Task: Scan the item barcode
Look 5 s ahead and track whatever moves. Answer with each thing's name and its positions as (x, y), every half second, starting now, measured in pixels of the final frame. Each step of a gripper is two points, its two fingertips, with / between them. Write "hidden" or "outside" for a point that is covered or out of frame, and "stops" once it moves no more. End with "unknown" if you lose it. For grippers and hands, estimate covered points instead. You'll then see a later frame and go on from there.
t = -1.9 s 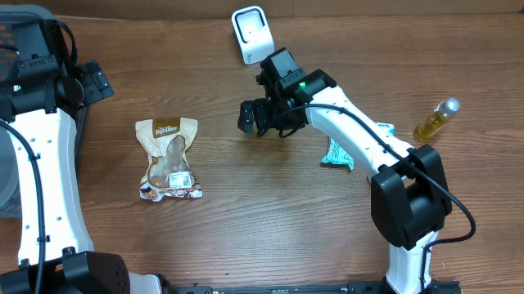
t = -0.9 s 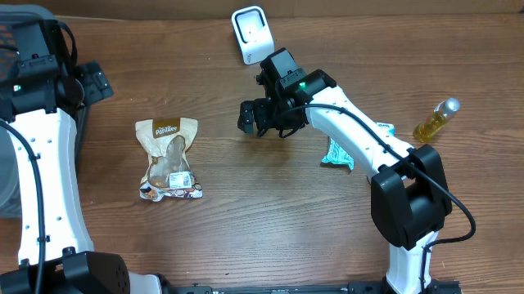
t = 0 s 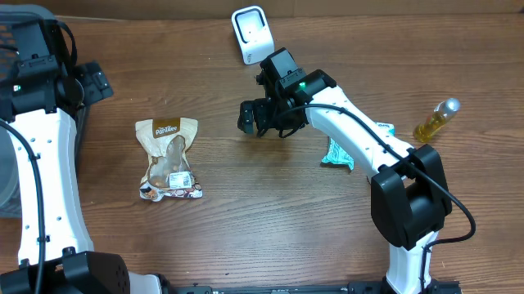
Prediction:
robot's left gripper: (48, 106)/(94, 85) (48, 106)/(94, 85) (48, 106)/(94, 85) (48, 106)/(94, 85) (48, 106)/(94, 85) (48, 106)/(94, 85) (48, 106)/(94, 85) (48, 106)/(94, 85) (48, 106)/(94, 85) (48, 106)/(94, 85) (45, 93)/(91, 71)

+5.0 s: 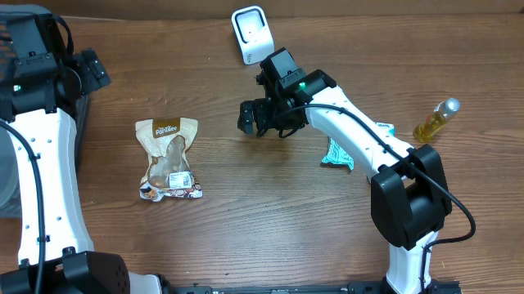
beige and brown snack pouch: (169, 159) (169, 159) (174, 159) (185, 159) (205, 160) (224, 161) (234, 166) stops
robot's left gripper: (45, 93)/(91, 71) (140, 115)/(141, 115) (146, 158)/(147, 158) (194, 156)/(194, 156) (218, 137)/(218, 137) (198, 167)/(198, 167) (199, 159)/(200, 159) (195, 156)/(195, 156) (200, 168)/(200, 168) (203, 181)/(203, 181) (201, 178)/(201, 178)
robot's right gripper: (242, 126)/(277, 123) (242, 125)/(276, 122) (242, 129)/(277, 125) (247, 131)/(282, 128) (265, 123)/(298, 126) (248, 150)/(248, 150) (254, 173)/(254, 173) (259, 173)/(261, 174) (248, 167)/(260, 169) (254, 148)/(277, 151) (245, 156)/(269, 159)

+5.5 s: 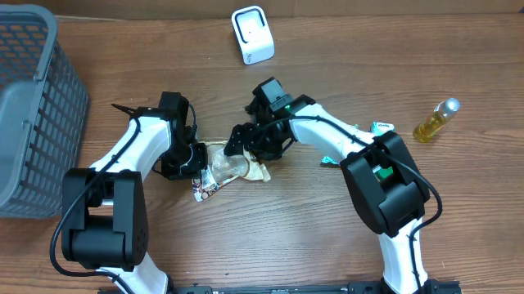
beige and brown snack pouch: (229, 166) (222, 163) (225, 162) (224, 162) (221, 160) (221, 156) (225, 152) (229, 150) (231, 150) (236, 122) (245, 58)
robot's left gripper: (200, 177)/(200, 176) (196, 175)/(196, 175) (196, 173)/(196, 173) (196, 172)/(197, 172) (196, 172)/(197, 172) (196, 172)/(196, 172) (152, 123)/(174, 117) (131, 126)/(170, 115) stops
robot's right gripper: (228, 154)/(253, 157) (222, 157)/(231, 158) (225, 146)/(249, 154) (227, 139)/(255, 143) (216, 148)/(230, 149) (222, 148)/(223, 148) (231, 145)/(231, 145) (239, 140)/(239, 140) (240, 142)/(240, 142) (246, 126)/(246, 126) (266, 35)/(266, 35)

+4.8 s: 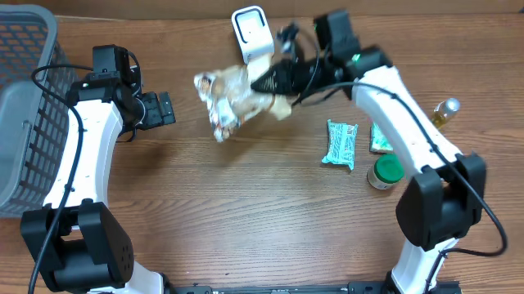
beige and brown snack pouch: (241, 95) (250, 7) hidden hidden (229, 11) (249, 33) (273, 59) (296, 100) (308, 139) stops
robot's right gripper: (256, 84)/(256, 84) outside outside (258, 2)/(258, 2) (244, 25)/(244, 25) (241, 30)/(241, 30) (262, 28)/(262, 28) (304, 108)/(304, 108) (307, 115)/(341, 108) (310, 102)/(345, 93) (310, 102)/(345, 93)

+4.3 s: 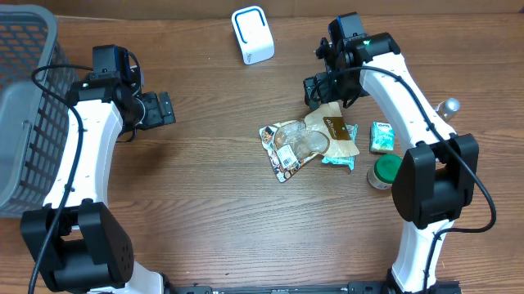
robot's right gripper: (309, 102)/(344, 93) (310, 102)/(345, 93) (310, 102)/(345, 93) (317, 82)/(356, 71) (353, 65)/(407, 49) (414, 138)/(483, 115) (422, 212)/(488, 193) (394, 202)/(450, 188) (383, 173)/(439, 154) (369, 165)/(417, 151) (359, 170)/(401, 162)

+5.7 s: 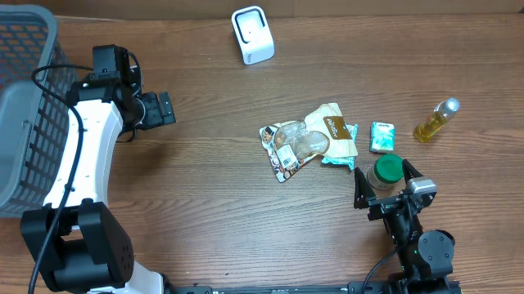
robot's left gripper: (131, 127)/(170, 115) (131, 127)/(170, 115) (131, 127)/(170, 115) (105, 107)/(153, 95) (102, 146)/(153, 134) (113, 143)/(160, 135) (83, 155)/(140, 154) (110, 162)/(158, 158) (127, 176)/(170, 170) stops

